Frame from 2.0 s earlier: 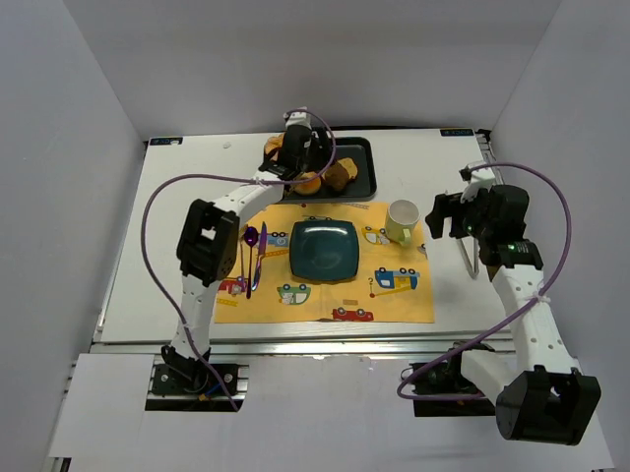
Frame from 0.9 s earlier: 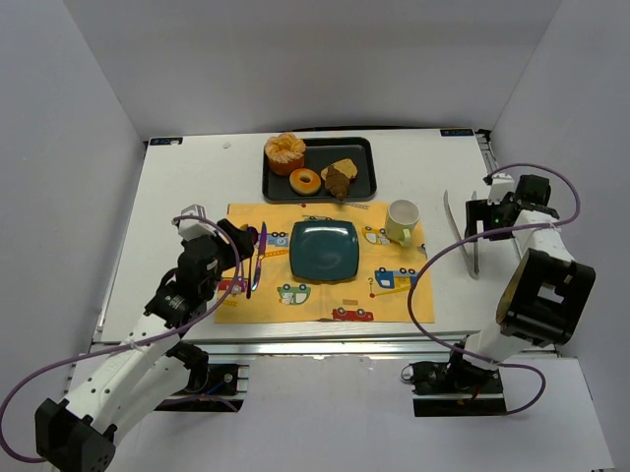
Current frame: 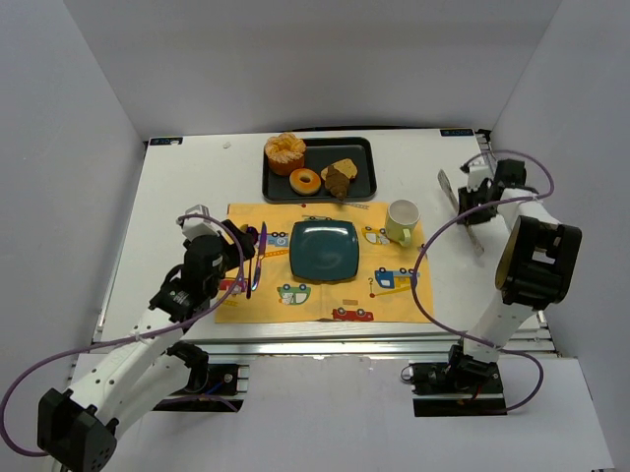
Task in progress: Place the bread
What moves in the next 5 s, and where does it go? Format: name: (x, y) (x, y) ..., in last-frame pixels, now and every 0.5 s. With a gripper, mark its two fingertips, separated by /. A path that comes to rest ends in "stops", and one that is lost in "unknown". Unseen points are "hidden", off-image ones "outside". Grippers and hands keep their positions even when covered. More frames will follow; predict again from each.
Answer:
metal tongs: (462, 210) (404, 141) (381, 168) (374, 177) (371, 184) (370, 184) (367, 188) (367, 187) (372, 234) (371, 239) (353, 177)
brown croissant: (337, 181) (337, 181) (337, 181) (337, 181) (337, 181) (335, 182) (332, 183) (329, 183) (326, 237) (332, 253) (335, 251)
robot's left gripper: (226, 245)/(250, 236) (229, 236)/(253, 227) (225, 235)/(248, 225) (225, 236)/(248, 226) (226, 238)/(250, 227) (226, 238)/(250, 227) (225, 238)/(248, 227) (225, 239)/(248, 228) (225, 237)/(248, 225) stops
robot's right gripper: (458, 221)/(462, 220) (405, 152)/(413, 146) (378, 179)/(385, 174) (370, 185)/(380, 183) (369, 189)/(380, 189) (367, 191)/(379, 191) (365, 194)/(374, 195) (370, 189)/(374, 189) (377, 255)/(379, 252) (375, 249)/(382, 240) (356, 182)/(358, 181)

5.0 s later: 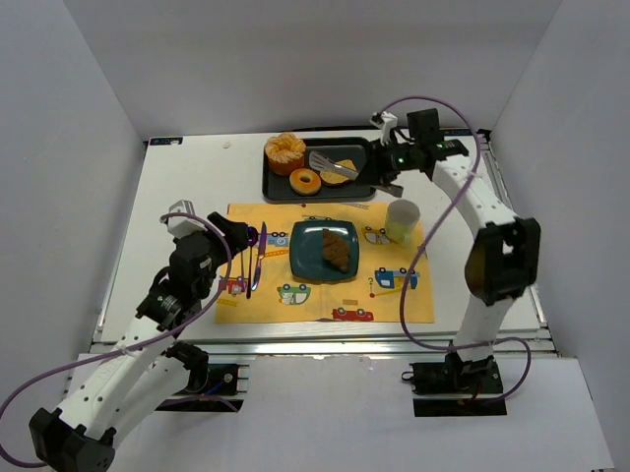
metal tongs: (352, 174) (338, 152) (331, 154) (325, 156) (321, 155) (333, 156) (344, 212) (352, 241) stops
large orange muffin-shaped bread: (285, 153) (285, 153) (285, 153) (285, 153) (282, 148) (285, 148) (285, 215) (298, 248) (301, 249) (301, 253) (301, 255)
robot's left gripper: (221, 235)/(244, 224) (223, 238)/(244, 225) (226, 241)/(248, 228) (226, 241)/(248, 228) (225, 241)/(246, 227) (221, 239)/(242, 225) (213, 244)/(233, 230) (209, 249)/(228, 235) (207, 251)/(226, 237) stops
robot's right gripper: (356, 182)/(358, 181) (336, 158)/(343, 160) (329, 158)/(336, 161) (321, 162)/(329, 167) (319, 161)/(319, 161) (333, 156)/(333, 157) (349, 225)/(350, 225) (356, 246)/(357, 246) (360, 248)/(361, 248) stops

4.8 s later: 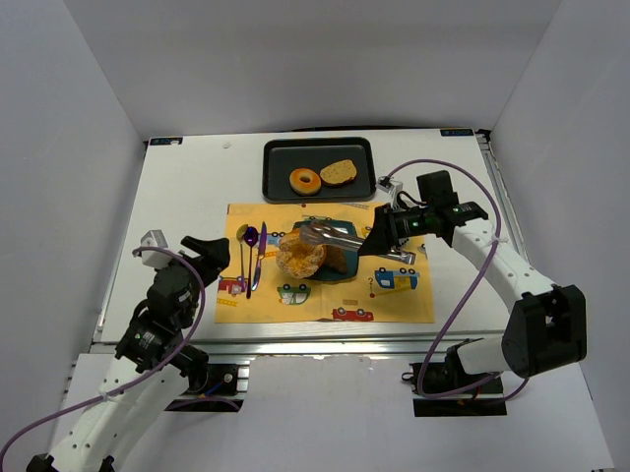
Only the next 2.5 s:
metal tongs: (354, 242) (356, 241) (366, 224) (420, 224) (469, 234) (468, 241)
robot's right gripper: (358, 252)/(364, 248) (358, 250)/(364, 245) (361, 244)/(364, 242) (457, 201)/(458, 201) (455, 244)/(474, 244) (462, 202)/(493, 199)

